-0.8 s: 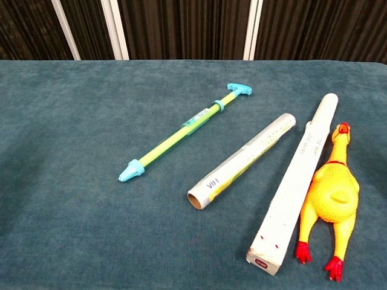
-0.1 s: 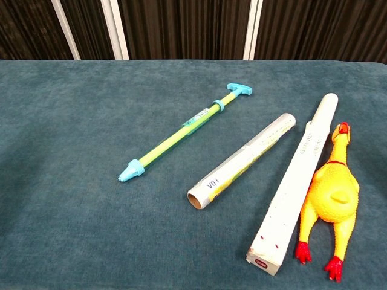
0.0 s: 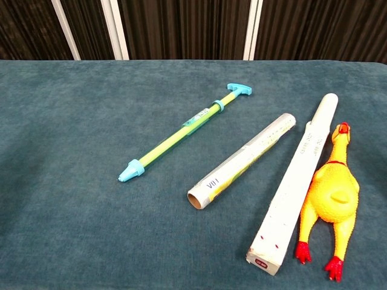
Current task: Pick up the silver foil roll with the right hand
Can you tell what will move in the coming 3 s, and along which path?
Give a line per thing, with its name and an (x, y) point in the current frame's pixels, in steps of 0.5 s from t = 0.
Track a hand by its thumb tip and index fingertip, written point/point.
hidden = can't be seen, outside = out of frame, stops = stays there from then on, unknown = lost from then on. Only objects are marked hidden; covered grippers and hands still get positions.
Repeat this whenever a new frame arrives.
silver foil roll: (242, 161) (242, 161) (242, 161) (242, 161) (242, 161) (243, 163) (238, 152)
right robot hand: outside outside (357, 132)/(319, 74) (302, 152)/(273, 110) (256, 169)/(237, 141) (250, 173)/(233, 156) (241, 164)/(227, 145)

